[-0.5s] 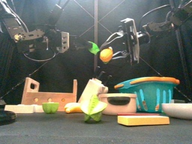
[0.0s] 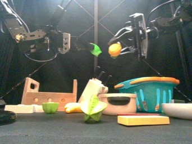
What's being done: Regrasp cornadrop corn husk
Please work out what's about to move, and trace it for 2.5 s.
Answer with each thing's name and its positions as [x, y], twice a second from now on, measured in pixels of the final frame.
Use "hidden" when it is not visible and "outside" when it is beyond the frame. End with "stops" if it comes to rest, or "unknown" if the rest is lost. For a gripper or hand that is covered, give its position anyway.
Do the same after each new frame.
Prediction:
green corn husk: [95, 50] [121, 63] [140, 77] [145, 84] [136, 110] [136, 110]
yellow toy corn: [115, 50] [139, 32] [142, 45] [143, 49] [143, 49] [143, 54]
robot's left gripper: [88, 46] [113, 59] [133, 71] [140, 75] [139, 76] [116, 63]
robot's right gripper: [118, 45] [142, 30] [145, 41] [145, 45] [146, 45] [145, 49]

